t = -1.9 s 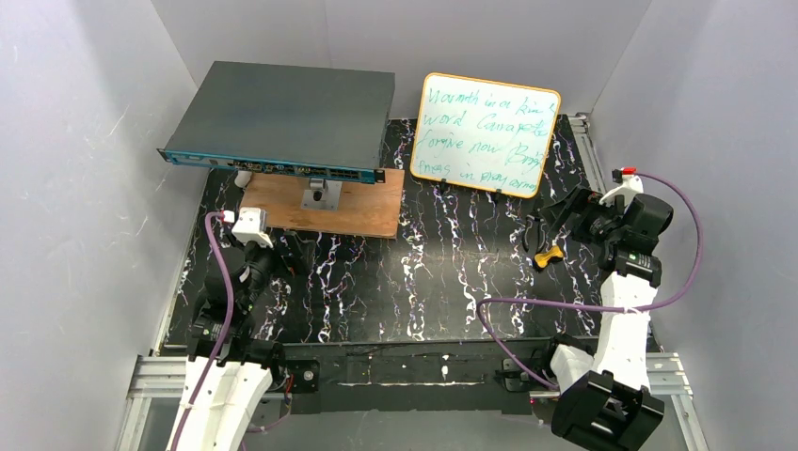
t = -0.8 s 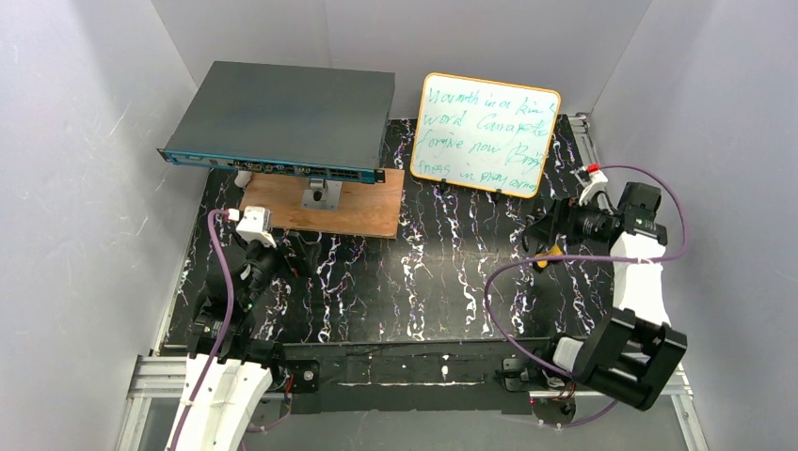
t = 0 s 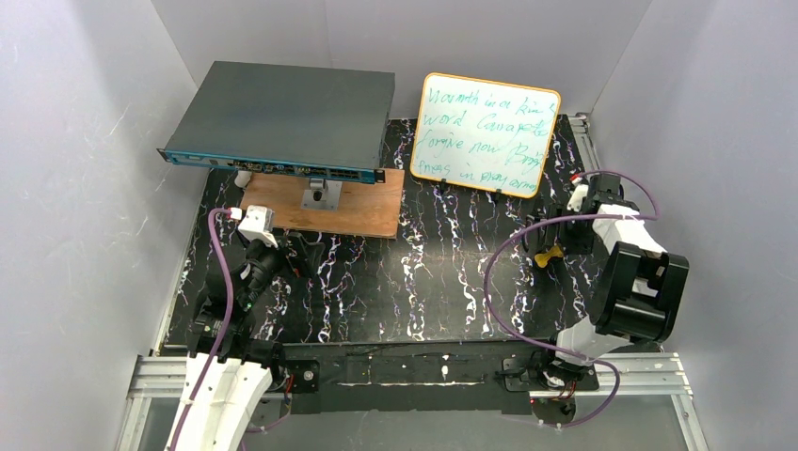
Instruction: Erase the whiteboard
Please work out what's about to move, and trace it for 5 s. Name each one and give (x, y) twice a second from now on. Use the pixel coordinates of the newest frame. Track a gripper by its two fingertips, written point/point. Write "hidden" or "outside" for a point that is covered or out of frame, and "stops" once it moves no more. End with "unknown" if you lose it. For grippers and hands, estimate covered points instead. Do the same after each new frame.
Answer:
yellow and black eraser: (547, 258) (544, 260) (542, 261) (536, 265) (531, 269) hidden hidden hidden hidden hidden hidden
robot's left gripper: (290, 237)/(324, 244) (292, 237)/(325, 245) (292, 237)/(326, 245) (295, 237)/(328, 246) (334, 245)/(357, 263) (366, 280)/(390, 290) (388, 287)/(418, 298) (433, 282)/(456, 295) (437, 288)/(447, 294) stops
robot's right gripper: (542, 246)/(565, 252) (542, 247)/(558, 252) (539, 247)/(559, 251) (541, 257)/(548, 259) (508, 251)/(509, 251) (440, 278)/(446, 273) (444, 269)/(457, 260) (502, 232)/(521, 222) stops

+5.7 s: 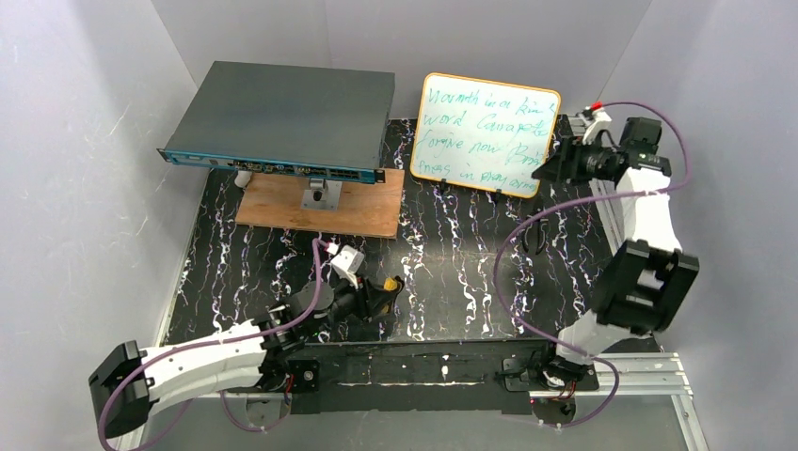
robot's right gripper: (533, 173)/(550, 172) (545, 150)/(561, 152) (531, 153)/(541, 158) (520, 152)/(524, 155) (518, 148)/(518, 148) (521, 156)/(522, 156) (522, 171)/(524, 171) (522, 170)/(525, 172) (533, 167)/(536, 170) (517, 163)/(519, 165) (517, 162)/(518, 163)

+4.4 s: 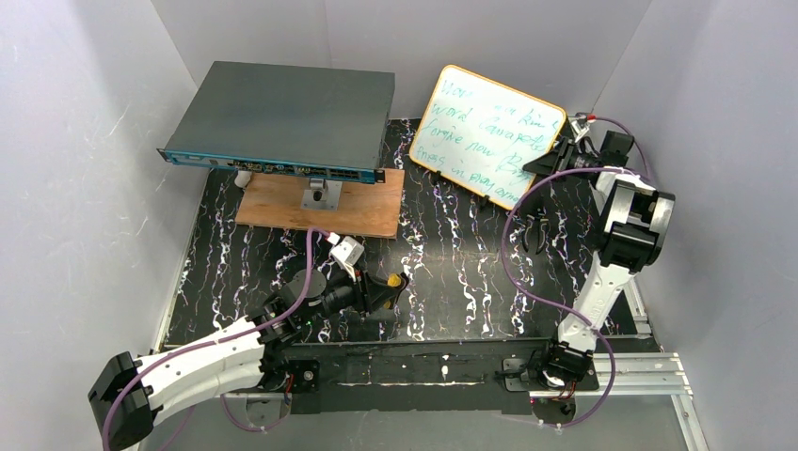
yellow and black eraser: (394, 289) (394, 289) (393, 289) (392, 289) (390, 290) (384, 285) (379, 280) (372, 271) (366, 264) (361, 255) (363, 251)
yellow-framed whiteboard: (487, 137) (485, 137) (487, 139) (488, 142) (482, 149) (460, 212) (451, 248) (449, 254) (446, 259) (444, 264) (443, 273)
robot's left gripper: (395, 287)/(398, 290) (396, 288)/(398, 290) (395, 287)/(398, 290) (395, 287)/(398, 290) (391, 288)/(393, 291) (385, 284)/(388, 287) (378, 276)/(381, 278) (370, 268)/(374, 269) (364, 259)/(367, 260) (360, 250)/(364, 252) (363, 249)/(367, 251)
robot's right gripper: (524, 165)/(526, 167) (516, 160)/(517, 161) (524, 147)/(526, 148) (527, 146)/(528, 147) (524, 150)/(525, 150) (506, 240)/(507, 240) (506, 256)/(506, 255) (508, 260)/(508, 260) (508, 265)/(508, 264) (506, 277)/(507, 276) (507, 288)/(508, 286)

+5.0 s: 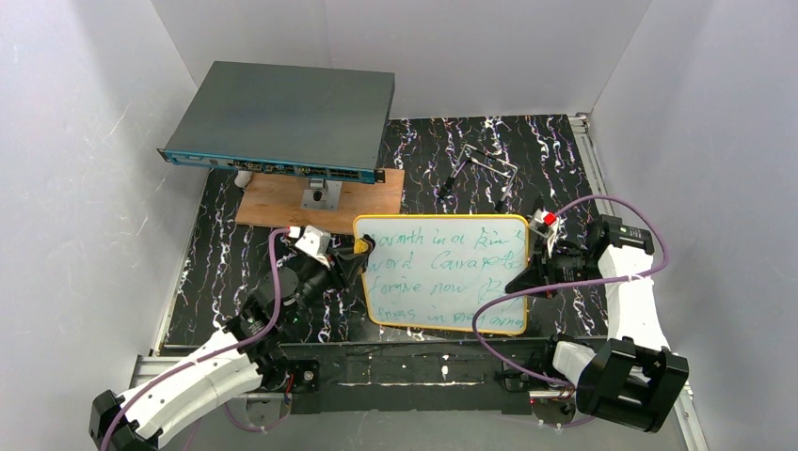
yellow and black eraser: (363, 252) (363, 248) (369, 238) (372, 230) (371, 229) (374, 230) (371, 220) (373, 214) (377, 215) (385, 225) (390, 221)
yellow-framed whiteboard: (443, 273) (445, 270) (447, 263) (447, 258) stops
robot's left gripper: (362, 250)/(366, 252) (364, 246)/(367, 248) (367, 238)/(371, 239) (371, 217)/(375, 218) (373, 216)/(378, 217) (373, 238)/(377, 239) (370, 207)/(374, 208) (377, 226)/(380, 227) (381, 215)/(385, 217) (376, 216)/(380, 217) (391, 228)/(395, 230)

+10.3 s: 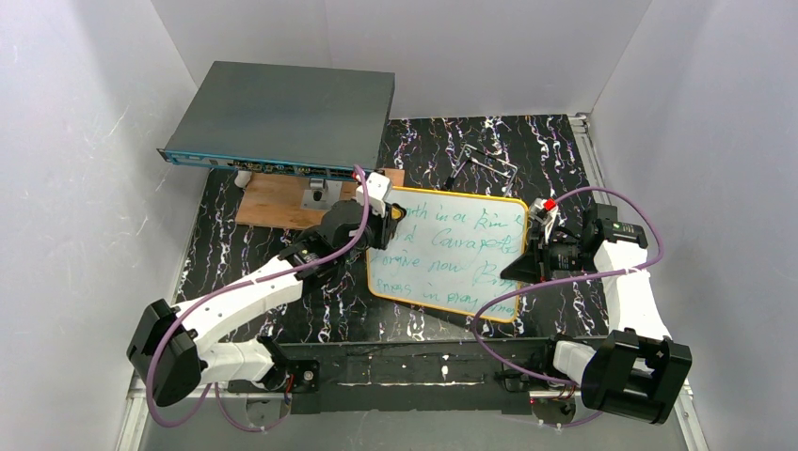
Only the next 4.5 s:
yellow and black eraser: (395, 221) (402, 227) (408, 219) (411, 216) (414, 217) (416, 219) (411, 216) (411, 213) (419, 214) (421, 212)
robot's left gripper: (391, 217)/(396, 220) (403, 226)/(407, 229) (407, 211)/(411, 213) (399, 215)/(403, 217) (409, 227)/(412, 230) (414, 220)/(417, 223) (408, 210)/(411, 213) (404, 216)/(408, 219) (415, 228)/(418, 231) (424, 212)/(428, 215)

